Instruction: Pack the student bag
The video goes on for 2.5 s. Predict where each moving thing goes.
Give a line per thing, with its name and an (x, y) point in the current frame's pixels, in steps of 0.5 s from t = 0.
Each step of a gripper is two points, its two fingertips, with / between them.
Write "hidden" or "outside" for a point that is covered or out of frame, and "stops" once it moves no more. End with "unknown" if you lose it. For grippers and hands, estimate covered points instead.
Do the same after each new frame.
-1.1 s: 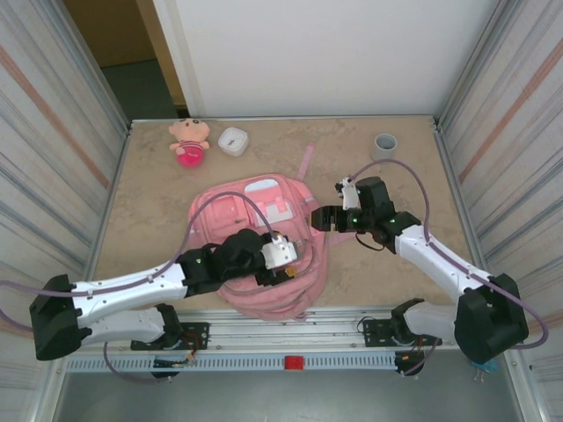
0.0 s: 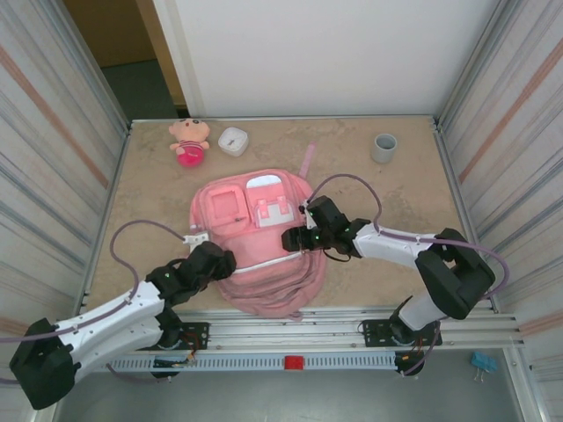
pink backpack: (259, 241) (280, 227) (304, 215) stops
robot's left gripper: (213, 263)/(231, 258) (240, 235)/(258, 230) (247, 216)/(272, 213) (175, 200)/(212, 200) (158, 216)/(192, 214) (168, 203)/(198, 203)
robot's right gripper: (285, 242)/(304, 239) (315, 222)/(335, 225) (335, 211)/(355, 215) (381, 174)/(414, 177) (375, 207)/(403, 212) (376, 197)/(405, 200)

